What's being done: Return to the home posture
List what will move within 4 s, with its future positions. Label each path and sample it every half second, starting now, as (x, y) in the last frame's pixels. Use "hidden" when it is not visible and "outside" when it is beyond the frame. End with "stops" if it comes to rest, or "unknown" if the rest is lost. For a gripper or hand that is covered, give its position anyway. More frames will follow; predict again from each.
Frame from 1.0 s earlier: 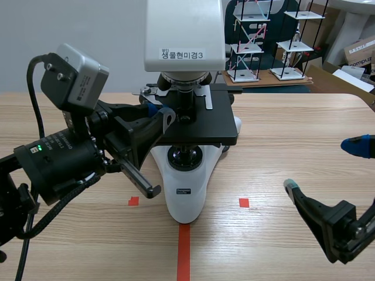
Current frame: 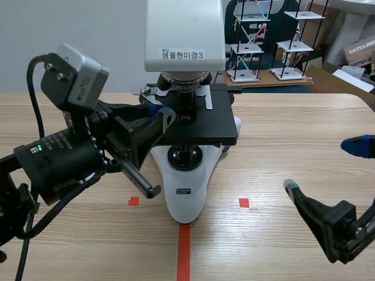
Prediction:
robot's left gripper: (163, 114) (142, 121) (77, 161) (7, 194) outside outside stops

